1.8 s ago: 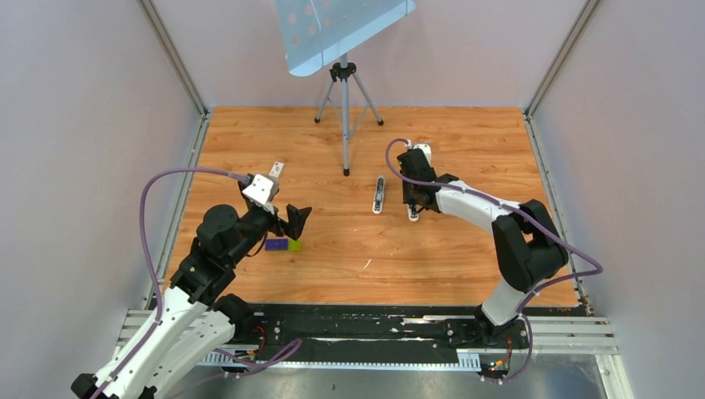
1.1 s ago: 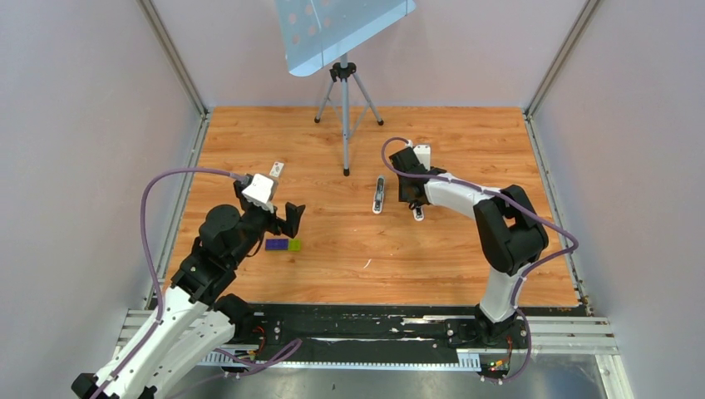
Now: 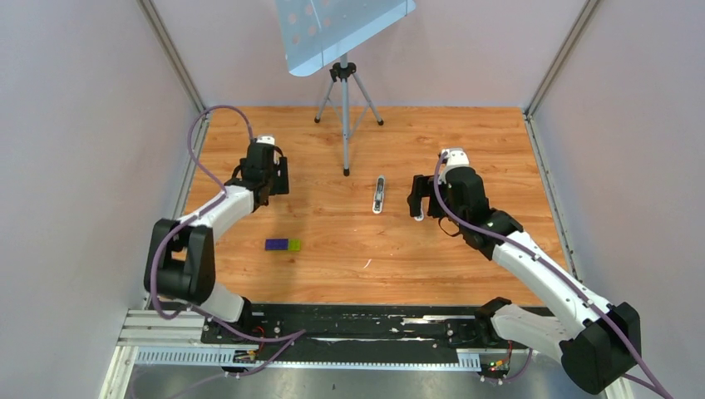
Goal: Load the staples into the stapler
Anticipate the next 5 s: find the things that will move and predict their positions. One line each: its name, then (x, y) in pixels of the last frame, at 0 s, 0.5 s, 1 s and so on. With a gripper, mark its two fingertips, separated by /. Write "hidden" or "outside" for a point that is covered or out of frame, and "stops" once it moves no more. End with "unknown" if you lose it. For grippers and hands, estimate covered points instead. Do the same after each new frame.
robot's left gripper: (257, 185)/(282, 184) (264, 166)/(286, 165) (268, 172)/(289, 172) (272, 172)/(287, 172) (274, 170)/(283, 171) (281, 176)/(288, 177) (320, 197)/(327, 200) (346, 236)/(352, 241) (355, 245)/(360, 251) (359, 248)/(368, 260) (359, 249)/(368, 261)
robot's right gripper: (409, 198)/(441, 195) (409, 199)/(439, 195) (413, 197)/(443, 192) (415, 195)/(446, 191) (415, 196)/(446, 191) (412, 199)/(442, 194) (409, 216)/(436, 213) (411, 227)/(422, 228) (393, 238)/(398, 239) (379, 239)/(384, 240) (369, 241)/(374, 242)

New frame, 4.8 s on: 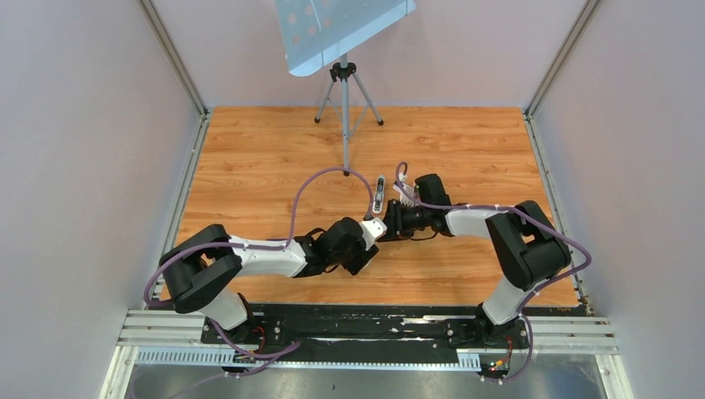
robot's right gripper: (372, 239)/(377, 240) (369, 245)/(372, 246) (367, 249)/(370, 250) (366, 251)/(368, 251) (368, 253)/(368, 253) (369, 252)/(370, 252) (370, 251)/(370, 251) (374, 249)/(374, 250) (379, 248)/(379, 248) (387, 243)/(389, 244) (380, 239)/(384, 240)

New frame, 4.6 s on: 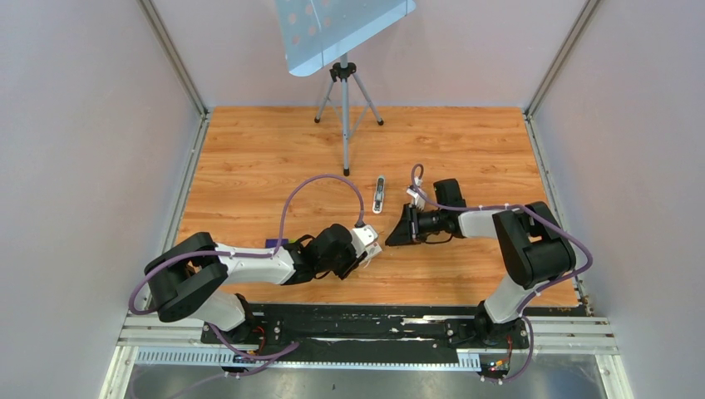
small white staple box: (371, 254) (371, 254) (371, 254) (376, 251) (385, 248) (390, 246) stops
robot's left gripper: (353, 257)/(358, 265) (353, 257)/(358, 265) (353, 258)/(359, 265) (353, 258)/(358, 265) (354, 258)/(358, 265) (350, 252)/(361, 264) (327, 215)/(346, 221) (277, 203)/(308, 202) (258, 207)/(289, 206) stops
robot's right gripper: (385, 242)/(389, 243) (378, 240)/(381, 241) (375, 242)/(377, 243) (377, 243)/(377, 243) (388, 238)/(388, 238) (398, 236)/(404, 238) (395, 232)/(403, 232) (369, 240)/(376, 236) (358, 251)/(363, 249) (357, 256)/(361, 254) (359, 257)/(361, 256)

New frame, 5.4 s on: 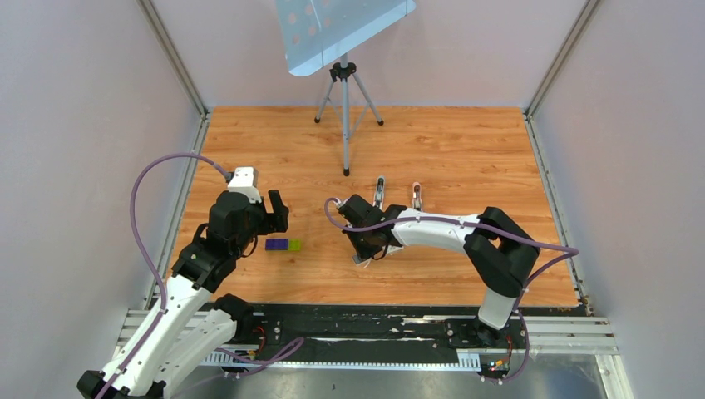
small strip of staples: hidden hidden hidden (358, 230) (356, 217) (356, 203) (352, 202) stops
robot's left gripper: (256, 208)/(286, 207) (256, 208)/(286, 207) (257, 208)/(287, 208) (280, 204)/(307, 213) (326, 206)/(337, 207) (338, 207)/(341, 209) (347, 208)/(349, 209) stops
robot's right gripper: (359, 257)/(361, 256) (360, 256)/(360, 256) (358, 250)/(358, 250) (358, 230)/(358, 230) (354, 210)/(354, 210) (356, 200)/(356, 200) (351, 199)/(351, 199) stops

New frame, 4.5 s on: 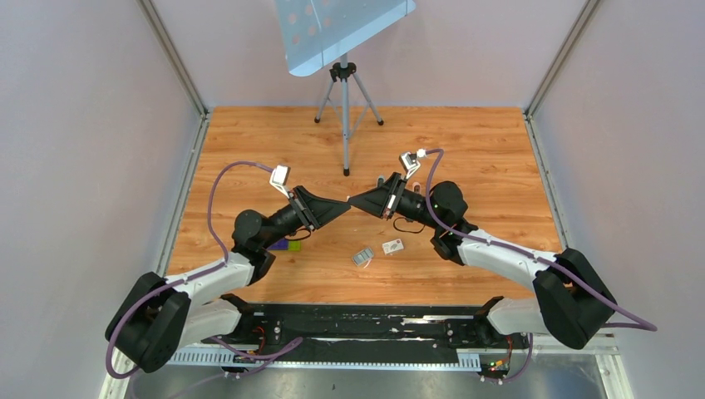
robot's left gripper: (349, 204)/(349, 204) (349, 205)/(349, 205) (348, 205)/(348, 205) (346, 207)/(347, 208) (343, 208)/(345, 208) (340, 217)/(342, 218) (330, 223)/(333, 223) (328, 223)/(331, 224) stops
robot's right gripper: (348, 200)/(348, 200) (347, 200)/(347, 200) (346, 200)/(347, 201) (347, 203)/(347, 203) (355, 204)/(357, 205) (390, 206)/(407, 207) (387, 207)/(393, 207) (381, 207)/(388, 206) (380, 211)/(388, 210) (392, 207)/(404, 206) (397, 210)/(410, 208)

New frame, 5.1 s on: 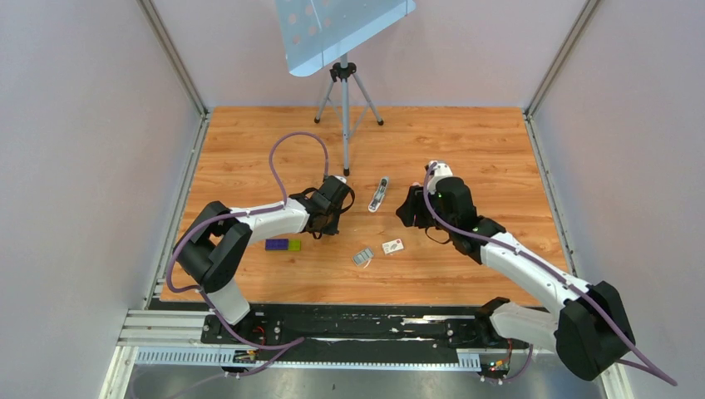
robot's left gripper: (328, 228)/(331, 229) (336, 220)/(339, 221) (361, 204)/(363, 205) (369, 204)/(371, 205) (376, 197)/(378, 199) stops
robot's right gripper: (397, 211)/(411, 209) (400, 220)/(428, 217) (419, 223)/(450, 223) (422, 226)/(453, 226) (424, 230)/(455, 231) (427, 232)/(458, 233) stops

